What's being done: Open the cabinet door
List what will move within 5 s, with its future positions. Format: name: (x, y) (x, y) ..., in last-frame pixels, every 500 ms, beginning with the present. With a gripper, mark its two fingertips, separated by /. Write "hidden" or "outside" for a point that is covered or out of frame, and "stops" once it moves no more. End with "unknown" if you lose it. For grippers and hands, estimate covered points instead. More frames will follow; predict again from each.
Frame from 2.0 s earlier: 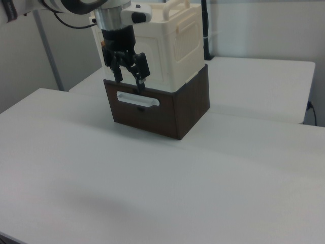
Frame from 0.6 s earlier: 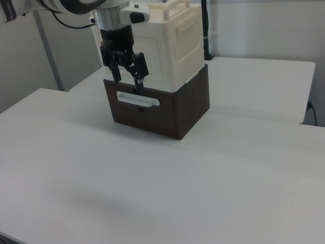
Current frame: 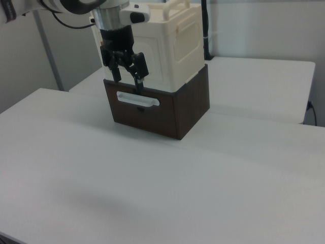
gripper: (140, 90)/(120, 82) (140, 90)/(120, 82) (140, 90)/(120, 82) (140, 90)/(120, 82) (140, 90)/(120, 82) (140, 90)/(120, 82) (140, 90)/(119, 82) (140, 90)/(119, 82) (140, 90)/(119, 82) (135, 91)/(114, 84) (133, 94)/(112, 87)

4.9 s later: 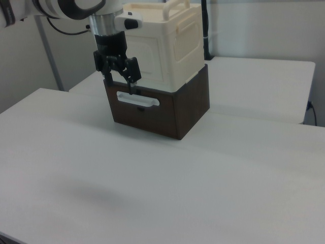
cream cabinet door with copper handle: (132, 56) (132, 56) (132, 56) (132, 56) (132, 56) (132, 56) (130, 57) (128, 59) (126, 60) stops
gripper: (133, 94)/(112, 87) (124, 90)/(102, 86) (106, 68)/(85, 66) (107, 53)/(89, 51) (113, 53)/(98, 51) (108, 52)/(101, 50) (107, 51)/(104, 51) (104, 54)/(101, 53) (96, 61)/(93, 60) (95, 79)/(89, 78) (121, 90)/(104, 87)

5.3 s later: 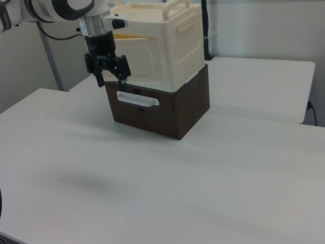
cream cabinet door with copper handle: (124, 62) (124, 62) (124, 62) (124, 62) (124, 62) (123, 63) (122, 65) (126, 70) (132, 76) (134, 77) (136, 77)
gripper: (124, 91)/(104, 87) (124, 89)/(103, 84) (122, 91)/(101, 86) (111, 71)/(91, 63) (98, 44)/(82, 31) (106, 50)/(95, 37) (104, 59)/(92, 49) (105, 73)/(91, 66) (135, 77)/(117, 71) (132, 63)/(113, 57) (105, 22)/(84, 16)

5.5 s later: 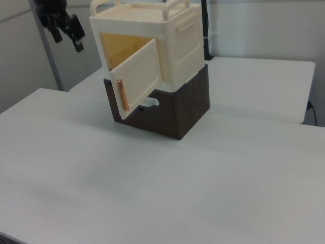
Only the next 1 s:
cream cabinet door with copper handle: (138, 78) (144, 79) (149, 79)
gripper: (80, 50)/(61, 42) (102, 77)/(83, 69) (116, 87)/(95, 81)

